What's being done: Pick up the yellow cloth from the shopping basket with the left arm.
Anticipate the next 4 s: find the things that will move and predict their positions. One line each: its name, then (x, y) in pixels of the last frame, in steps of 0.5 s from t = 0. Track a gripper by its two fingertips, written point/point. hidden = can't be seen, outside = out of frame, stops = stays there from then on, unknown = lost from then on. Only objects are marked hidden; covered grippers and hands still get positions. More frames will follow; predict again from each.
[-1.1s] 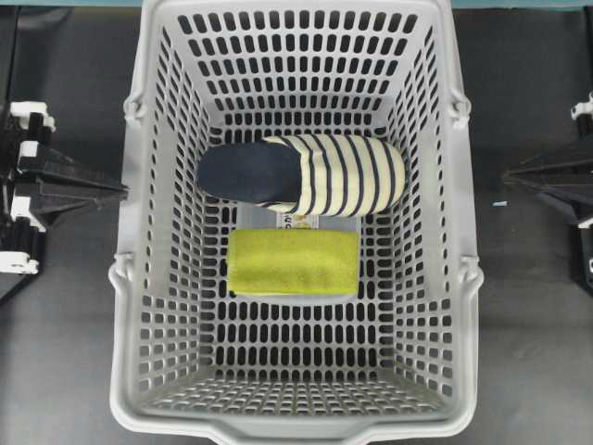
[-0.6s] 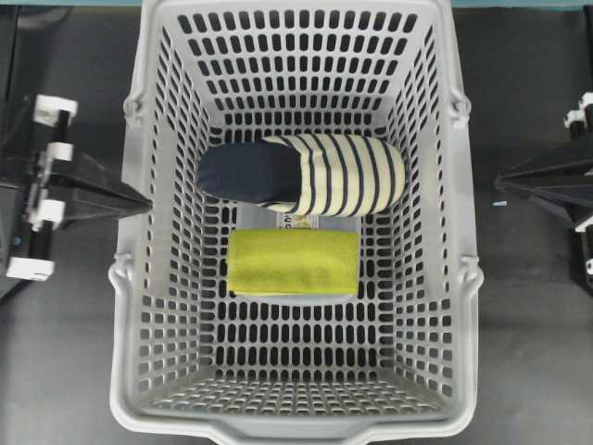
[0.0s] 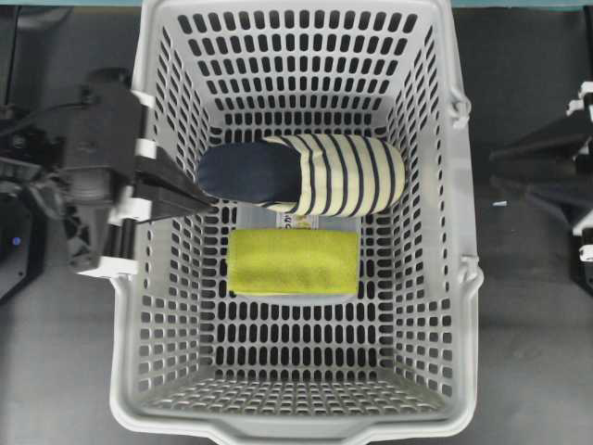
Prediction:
yellow cloth: (293, 262) (293, 262) (293, 262) (293, 262) (293, 263) (295, 255) (297, 231) (290, 220) (287, 216)
robot's left gripper: (232, 197)/(231, 205) (298, 188)/(291, 264) (320, 228)/(312, 296) (311, 238)/(303, 299) (306, 261)/(303, 276) (319, 245)/(316, 264) (322, 209)/(320, 231) (307, 202)/(306, 224) (301, 198)/(300, 220)
robot's right gripper: (511, 183)/(511, 138) (512, 195)/(512, 122) (514, 194)/(514, 121) (515, 194)/(515, 121) (515, 195)/(514, 123) (524, 193)/(522, 121) stops

